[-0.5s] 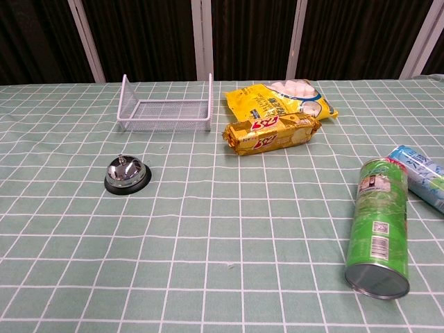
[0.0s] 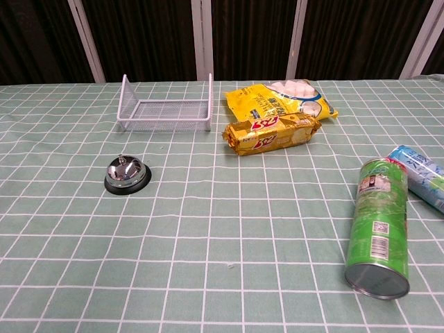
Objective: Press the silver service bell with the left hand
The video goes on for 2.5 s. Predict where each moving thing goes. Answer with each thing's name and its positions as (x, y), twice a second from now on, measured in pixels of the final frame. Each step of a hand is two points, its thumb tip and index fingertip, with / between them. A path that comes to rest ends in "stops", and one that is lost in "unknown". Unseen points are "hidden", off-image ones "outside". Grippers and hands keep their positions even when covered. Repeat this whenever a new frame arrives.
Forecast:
left robot hand: outside (49, 162)/(98, 130) (109, 173)/(147, 147) (102, 175)/(140, 145) (65, 146)/(93, 114) (0, 128)/(15, 95)

